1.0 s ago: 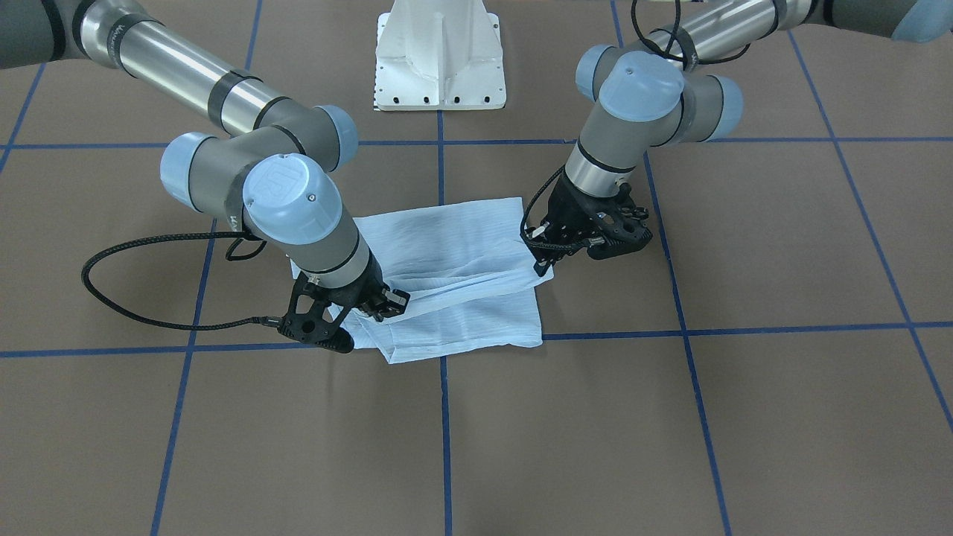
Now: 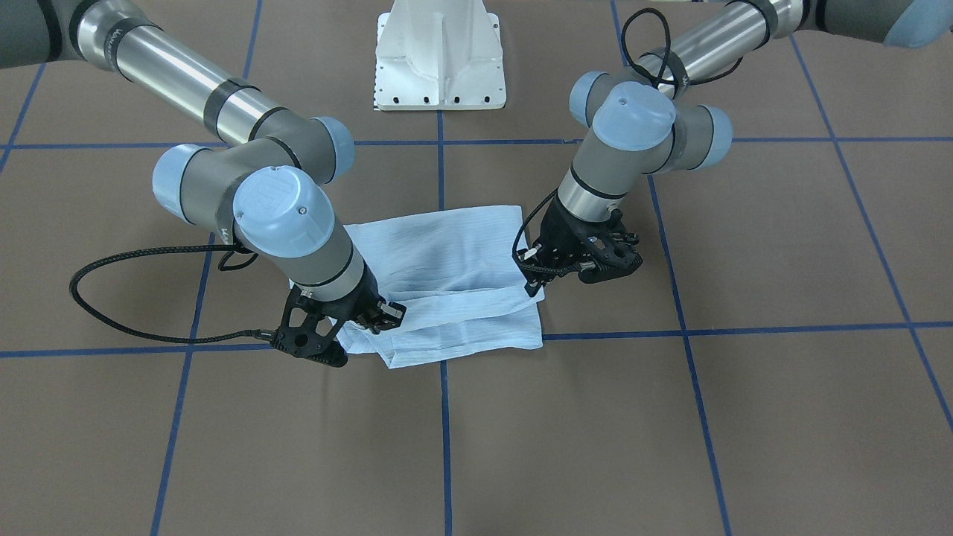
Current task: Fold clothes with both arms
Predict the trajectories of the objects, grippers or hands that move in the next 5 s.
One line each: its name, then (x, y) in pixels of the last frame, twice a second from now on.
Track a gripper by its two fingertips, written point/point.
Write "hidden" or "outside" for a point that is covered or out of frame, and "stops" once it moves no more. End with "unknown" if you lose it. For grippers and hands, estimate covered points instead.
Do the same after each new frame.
robot's left gripper: (532, 293)/(531, 294) (535, 293)/(527, 295) (572, 292)/(529, 303) (627, 293)/(581, 302) (668, 301)/(621, 309) (675, 301)/(628, 308) (680, 302)/(633, 310) (698, 308)/(651, 317) (812, 304)/(760, 304) outside/(936, 277) outside
robot's right gripper: (377, 328)/(376, 328) (385, 329)/(373, 326) (404, 333)/(351, 320) (422, 315)/(367, 308) (446, 296)/(392, 300) (452, 330)/(398, 337) (433, 378)/(377, 385) (413, 419)/(349, 426) (299, 424)/(220, 438) (91, 379)/outside outside

